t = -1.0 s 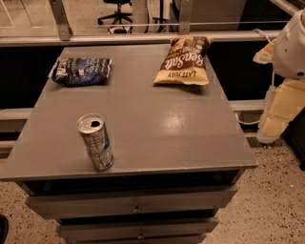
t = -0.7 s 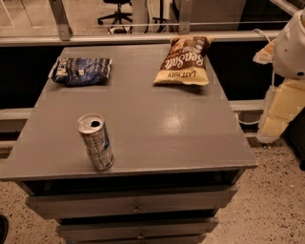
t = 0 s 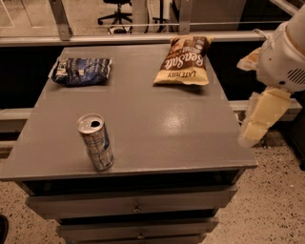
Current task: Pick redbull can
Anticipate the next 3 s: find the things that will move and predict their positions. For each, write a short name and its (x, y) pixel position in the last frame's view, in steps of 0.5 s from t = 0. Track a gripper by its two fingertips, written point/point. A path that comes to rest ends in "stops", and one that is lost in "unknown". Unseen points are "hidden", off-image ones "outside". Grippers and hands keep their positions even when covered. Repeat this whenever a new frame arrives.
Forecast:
silver and blue Red Bull can: (96, 142) (96, 142) (96, 142) (96, 142) (98, 140) (102, 136) (105, 132)
robot gripper: (244, 144)/(238, 65) (204, 155)/(200, 83) (166, 163)/(166, 95) (130, 169)/(133, 101) (109, 165)/(116, 106) (96, 155)/(106, 111) (83, 146)/(97, 115)

